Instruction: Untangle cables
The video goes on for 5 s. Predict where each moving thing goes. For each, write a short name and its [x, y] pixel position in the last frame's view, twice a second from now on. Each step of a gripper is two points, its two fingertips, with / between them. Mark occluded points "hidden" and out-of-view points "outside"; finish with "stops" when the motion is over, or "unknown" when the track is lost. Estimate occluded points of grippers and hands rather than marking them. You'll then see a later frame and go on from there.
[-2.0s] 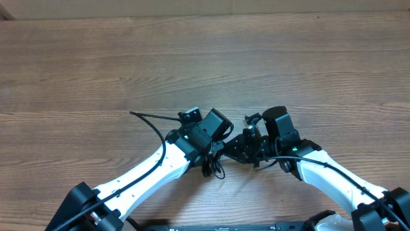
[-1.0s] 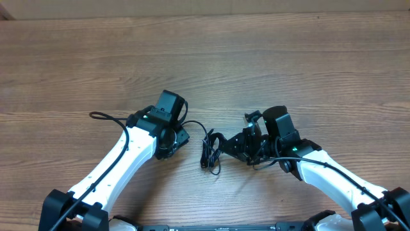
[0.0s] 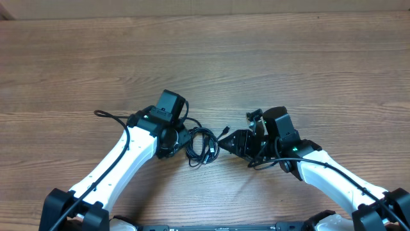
black tangled cable bundle: [202, 144] [200, 145] [194, 142] [194, 142] [193, 141] [192, 140] [184, 141] [211, 103] [224, 135] [223, 139] [217, 144]
robot's left gripper: [176, 147]/[184, 142] [181, 145]/[188, 143] [135, 121]/[161, 106] [118, 134]/[145, 115] [117, 142]/[145, 122] [112, 143]/[141, 122] [110, 143]/[138, 121] [110, 151]/[138, 129] [131, 150]/[154, 133] [167, 150]/[180, 126] [193, 151]/[198, 124]
robot's right gripper: [220, 144]/[229, 149] [222, 148]/[236, 154] [210, 138]/[233, 138] [180, 153]/[201, 144] [176, 142]/[193, 135] [175, 146]/[186, 142] [185, 145]/[186, 145] [201, 100]/[201, 100] [223, 130]/[223, 130] [223, 134]/[223, 134] [217, 140]/[217, 140]

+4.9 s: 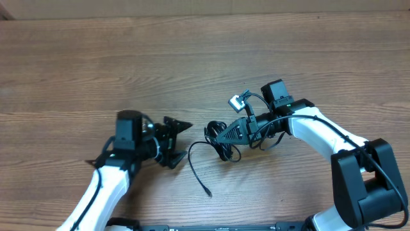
black tangled cable bundle: [217, 144] [218, 144] [220, 143] [222, 142] [223, 140] [217, 136] [211, 132] [211, 130] [210, 127] [215, 123] [214, 123]
robot's left gripper: [187, 151]/[192, 125] [204, 146]/[207, 132] [206, 139]/[209, 124] [213, 138]/[213, 137] [201, 133]/[201, 133] [206, 129]/[206, 129] [209, 130]/[209, 129] [211, 131]/[211, 131] [213, 135]/[214, 132] [201, 160]/[214, 137] [206, 163]/[209, 133]
robot's right gripper: [217, 141]/[217, 141] [217, 141]/[217, 141] [218, 142]/[218, 142] [218, 142]/[218, 142] [220, 135]/[220, 135] [204, 132]/[204, 132] [202, 123]/[202, 123] [206, 118]/[206, 118] [207, 114]/[208, 116] [212, 112]/[212, 112] [211, 112]/[212, 113]

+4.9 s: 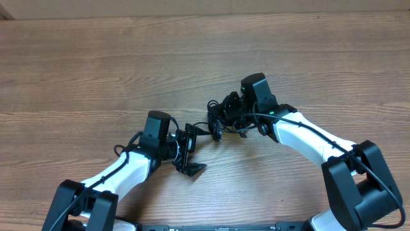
black tangled cable bundle: [215, 123] [213, 125] [211, 127] [209, 130] [203, 130] [199, 129] [200, 130] [200, 129] [204, 130] [215, 127] [213, 126]
robot's left gripper: [206, 165]/[211, 135] [214, 148]/[214, 127] [214, 143]/[213, 132] [211, 139]/[211, 138] [201, 138]/[201, 138] [200, 138]/[200, 137] [204, 141]/[204, 140] [204, 141]/[204, 141] [205, 143]/[205, 142] stops
robot's right gripper: [212, 112]/[212, 112] [211, 114]/[211, 114] [207, 117]/[207, 117] [207, 116]/[208, 119] [236, 107]/[247, 118] [242, 129]/[263, 132] [203, 146]/[232, 137] [204, 131]/[232, 124] [214, 130]/[231, 125] [256, 115]/[278, 119] [270, 118]/[295, 126]

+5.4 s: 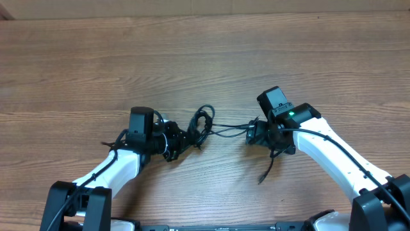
black tangled cable bundle: [208, 127] [190, 110] [192, 109] [195, 109] [198, 108] [201, 108] [204, 108] [206, 109] [206, 103] [194, 99] [196, 100]
robot's left gripper: [196, 138]/[196, 138] [171, 112]/[171, 112] [161, 97]/[161, 97] [169, 99]/[169, 99] [180, 103]/[180, 103] [185, 106]/[185, 106] [195, 104]/[195, 104] [198, 101]/[198, 101] [192, 95]/[192, 95] [183, 90]/[183, 90] [186, 95]/[186, 95]
robot's right gripper: [251, 139]/[278, 146] [244, 141]/[271, 147] [227, 135]/[243, 128] [217, 108]/[233, 102] [216, 100]/[230, 98] [218, 93]/[233, 95] [229, 110]/[247, 115] [242, 111]/[265, 119] [262, 108]/[288, 122] [248, 115]/[273, 126] [223, 141]/[234, 134]

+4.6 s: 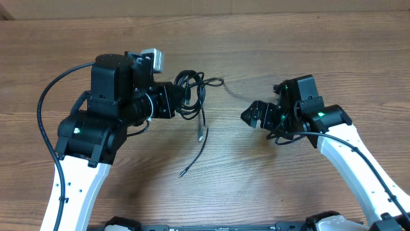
black tangled cable bundle: [192, 99] [197, 100] [199, 102] [201, 101] [203, 100] [208, 104] [213, 107] [215, 111] [214, 117] [215, 120] [218, 128]
robot's left gripper: [181, 91]/[181, 91] [187, 94]/[188, 94] [189, 94]/[189, 94] [190, 92]/[190, 92] [191, 89]/[191, 89] [187, 91]/[188, 91] [207, 104]/[208, 104] [210, 107]/[210, 107] [208, 120]/[208, 120] [204, 118]/[204, 118] [212, 127]/[212, 127]
robot's right gripper: [243, 118]/[267, 126] [217, 150]/[228, 137] [207, 140]/[217, 123] [210, 128]/[212, 125] [211, 123]/[213, 120] [217, 136]/[217, 136] [219, 135]/[219, 135] [224, 133]/[224, 133] [218, 138]/[234, 132] [232, 139]/[260, 129] [237, 96]/[270, 91]

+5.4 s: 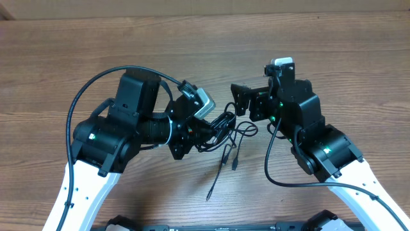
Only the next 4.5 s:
black tangled cable bundle: [220, 133] [208, 127] [202, 124] [207, 125] [208, 125] [207, 123] [209, 127] [204, 131] [205, 120] [214, 113]
robot's left gripper: [215, 131]/[215, 132] [194, 122]/[194, 122] [190, 117]/[190, 117] [196, 118]/[196, 118] [200, 120]/[200, 120] [199, 119]/[199, 120] [206, 144]/[206, 144] [188, 130]/[188, 131] [201, 113]/[201, 114] [215, 119]/[215, 119]
robot's right gripper: [235, 87]/[269, 82] [247, 89]/[276, 88] [237, 106]/[243, 110] [222, 104]/[226, 111] [221, 98]/[223, 103] [218, 102]/[218, 102] [234, 54]/[234, 54] [248, 79]/[251, 80] [241, 99]/[252, 97] [236, 100]/[247, 90]

